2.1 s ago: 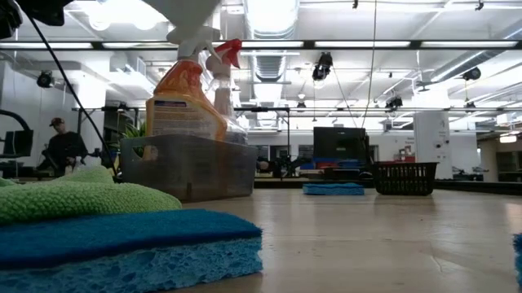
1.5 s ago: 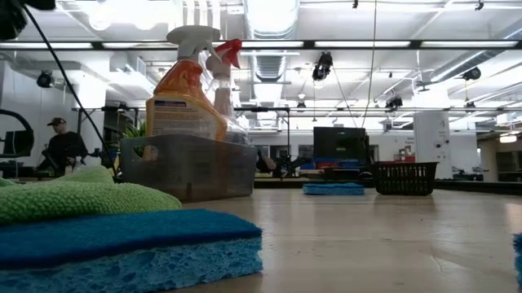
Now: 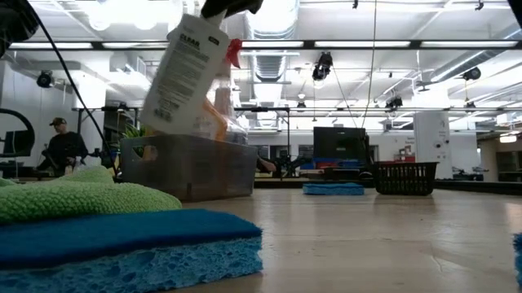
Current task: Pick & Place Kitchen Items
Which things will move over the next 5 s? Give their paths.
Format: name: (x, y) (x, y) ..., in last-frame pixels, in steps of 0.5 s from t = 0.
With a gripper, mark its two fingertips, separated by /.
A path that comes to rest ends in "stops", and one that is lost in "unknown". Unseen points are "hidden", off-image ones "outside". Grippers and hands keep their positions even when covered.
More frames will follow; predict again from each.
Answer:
white CLEAR bottle: (186, 72) (180, 103) (175, 133) stops
robot's left gripper: outside outside outside outside outside outside (81, 10)/outside (89, 69)/(54, 45) (95, 135)/(81, 127) (83, 181)/(67, 182) (94, 200)/(78, 211)
robot's right gripper: (209, 18)/(210, 22) (197, 69)/(198, 70) (182, 53)/(186, 58) outside outside outside outside outside outside outside outside

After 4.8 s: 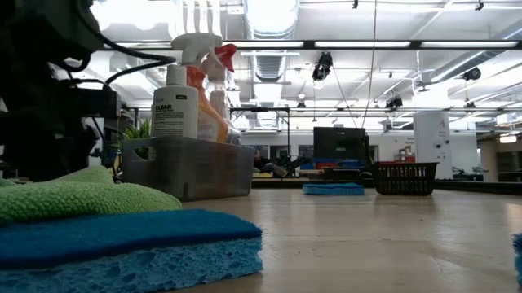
white CLEAR bottle: (175, 133) (175, 133) (150, 131) (135, 130) stops
gray plastic bin: (188, 168) (188, 168) (167, 168) (153, 168) stops
orange spray bottle: (193, 120) (193, 120) (174, 117) (162, 115) stops
clear spray bottle with red nozzle: (219, 120) (219, 120) (202, 118) (192, 116) stops
red cloth: hidden hidden hidden (65, 156) (71, 113) (121, 43) (183, 7) (233, 6) (283, 4) (278, 8) hidden
robot's left gripper: (88, 197)/(70, 207) (87, 203)/(80, 207) (66, 182)/(66, 182) (53, 133)/(53, 133) (61, 82)/(61, 82) (70, 3)/(70, 3) outside outside outside outside outside

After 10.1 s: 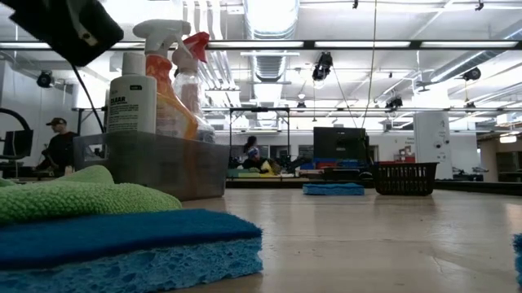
green microfiber cloth: (73, 201) (73, 203) (73, 203) (73, 203) (71, 201) (67, 156) (99, 110) (155, 127) (170, 120) (173, 112) (198, 97)
blue sponge: (122, 252) (122, 252) (122, 252) (122, 252) (121, 252) (125, 231) (153, 201) (188, 201) (205, 202) (213, 202) (218, 204)
robot's left gripper: (71, 44)/(35, 17) (100, 127)/(21, 97) (110, 190)/(47, 197) (107, 188)/(49, 196) (89, 190)/(72, 193) (74, 118)/(73, 118) outside outside outside outside outside

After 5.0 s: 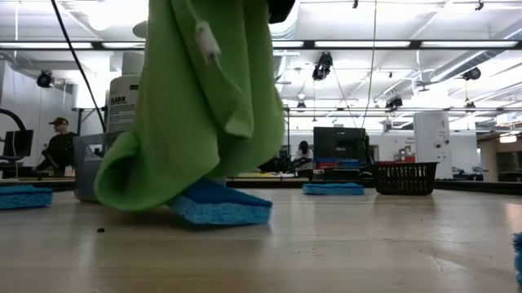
green microfiber cloth: (199, 96) (182, 109) (279, 73) (383, 34) (434, 13) (377, 28) (320, 42) (308, 44) (334, 36) (357, 26) (359, 8)
blue sponge: (217, 203) (227, 217) (314, 144) (407, 65) (446, 22) (379, 50) (312, 78) (300, 116) (335, 163) (365, 203) (365, 203)

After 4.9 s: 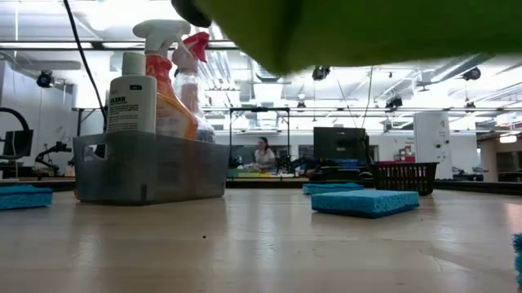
green microfiber cloth: (359, 8) hidden (493, 12) hidden (520, 187) (517, 180) (514, 173) (511, 163) (498, 175) (498, 177) (499, 178)

